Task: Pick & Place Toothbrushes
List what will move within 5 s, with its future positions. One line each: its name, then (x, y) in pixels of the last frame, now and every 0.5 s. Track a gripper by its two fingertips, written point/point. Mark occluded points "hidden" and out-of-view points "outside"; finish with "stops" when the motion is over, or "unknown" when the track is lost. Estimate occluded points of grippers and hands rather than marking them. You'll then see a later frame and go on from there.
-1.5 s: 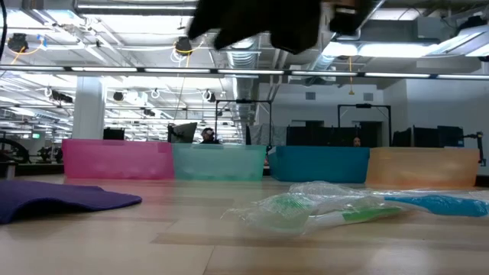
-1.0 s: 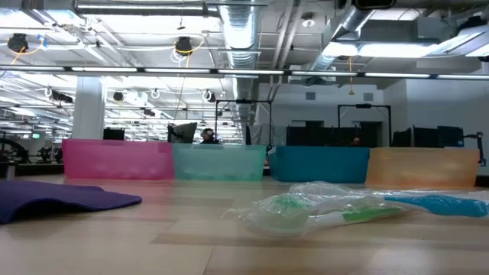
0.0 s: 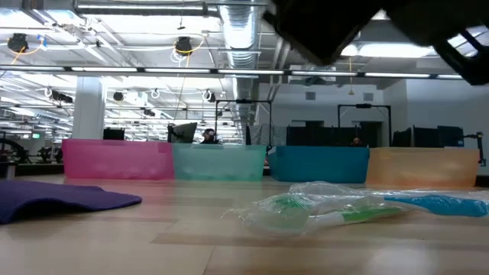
blue toothbrush in clear wrapper: (405, 201) (405, 201) (405, 201) (405, 201) (405, 201) (405, 201) (400, 196) (395, 178) (372, 97) (317, 31) hidden
robot's right gripper: outside outside outside outside outside/(462, 199) (487, 235)/(438, 216) (458, 234)/(445, 228) (440, 210)/(438, 209) (416, 104)/(415, 106) (266, 28)/(267, 30) outside

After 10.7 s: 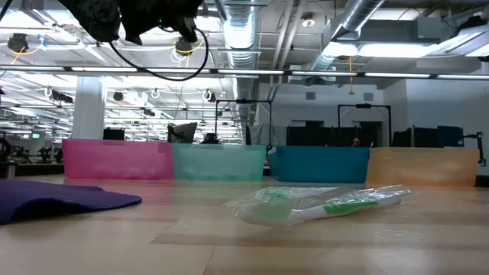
blue toothbrush in clear wrapper: hidden (192, 87) (161, 102) (112, 131) hidden hidden hidden hidden hidden hidden hidden
robot's left gripper: outside (207, 73)/(207, 72) (169, 107)/(170, 106) (119, 134)/(120, 134) (108, 149)/(109, 149) (110, 161)/(111, 161) (105, 164)/(112, 164) (107, 154)/(122, 153) (125, 118)/(139, 111) (134, 85)/(144, 70) (129, 64)/(135, 43)

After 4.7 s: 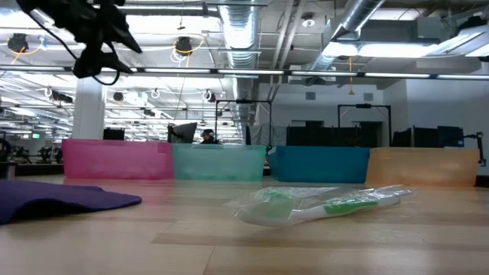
green toothbrush in clear wrapper: (319, 205) (319, 205) (319, 205) (319, 205) (329, 203) (336, 199) (294, 154) (254, 86) (307, 52) (342, 49) (355, 52)
robot's left gripper: (133, 74)/(142, 56) (125, 58)/(131, 35) (129, 51)/(135, 28) (132, 33)/(135, 6) (136, 28)/(140, 0) (142, 24)/outside outside outside outside outside outside
robot's right gripper: outside outside/(321, 11) (377, 140)/(334, 152) (422, 231)/(366, 216) (395, 230)/(374, 221) (400, 228)/(398, 227) (334, 165)/(334, 165) (276, 95)/(276, 96) (317, 55)/(318, 55) (350, 50)/(351, 50) (362, 56)/(363, 57)

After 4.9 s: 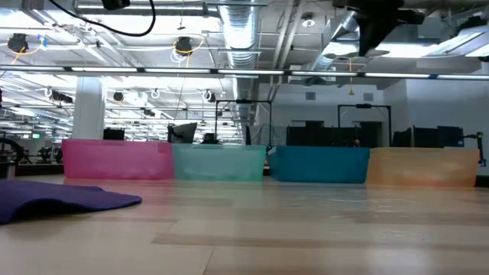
robot's right gripper: (362, 56)/(363, 56) (352, 49)/(353, 49) (343, 9)/(343, 9) outside outside outside outside outside outside outside outside

